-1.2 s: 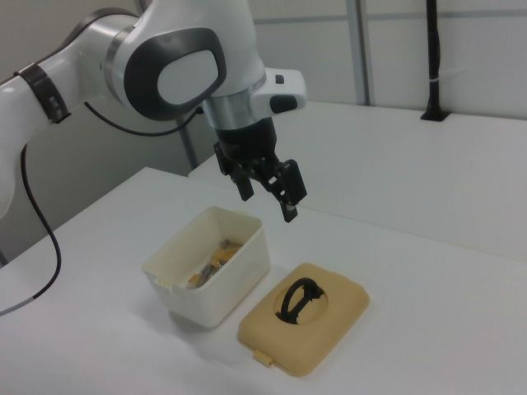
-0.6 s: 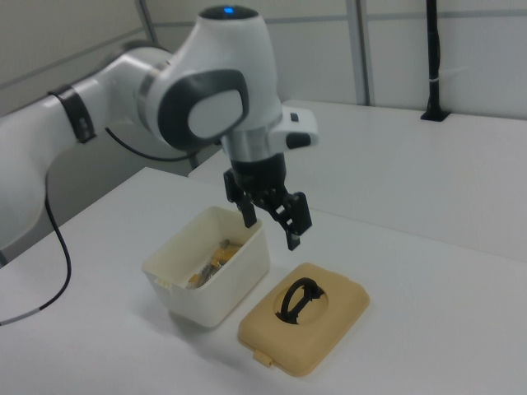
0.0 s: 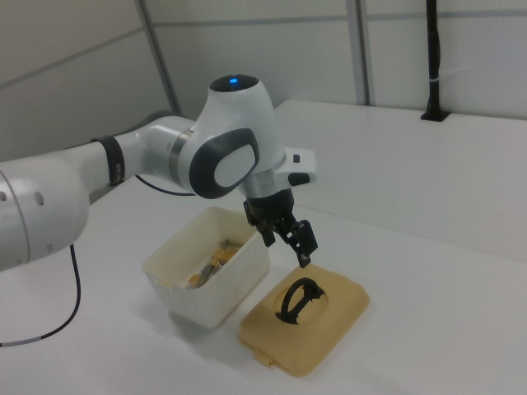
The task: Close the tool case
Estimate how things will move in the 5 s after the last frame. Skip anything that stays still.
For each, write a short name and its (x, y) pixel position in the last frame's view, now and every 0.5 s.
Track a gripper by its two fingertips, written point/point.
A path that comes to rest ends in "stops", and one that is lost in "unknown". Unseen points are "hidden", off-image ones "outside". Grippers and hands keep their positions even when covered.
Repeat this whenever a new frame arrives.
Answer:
tan lid with black handle: (304, 318) (304, 318) (304, 318) (304, 312) (304, 299) (304, 286) (284, 267) (251, 251) (232, 250) (213, 249) (206, 249)
gripper: (305, 264)/(273, 245) (310, 279)/(280, 262) (306, 294)/(279, 280) (305, 302)/(289, 293) (301, 299)/(298, 297) (307, 283)/(304, 281) (283, 242)/(279, 240) (237, 224)/(234, 223) (217, 219)/(213, 218) (207, 228)/(204, 227) (196, 229)/(193, 228)

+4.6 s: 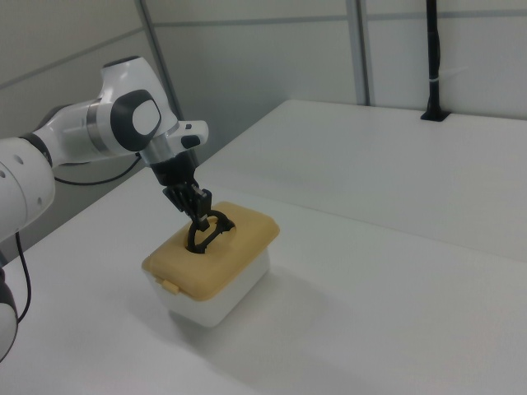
gripper: (206, 229)/(203, 229) (195, 229)/(192, 228) (198, 231)/(187, 228) (199, 223)/(176, 217) (227, 220)/(198, 214) (252, 219)/(218, 212) (255, 223)/(222, 213) (261, 225)/(226, 214) stops

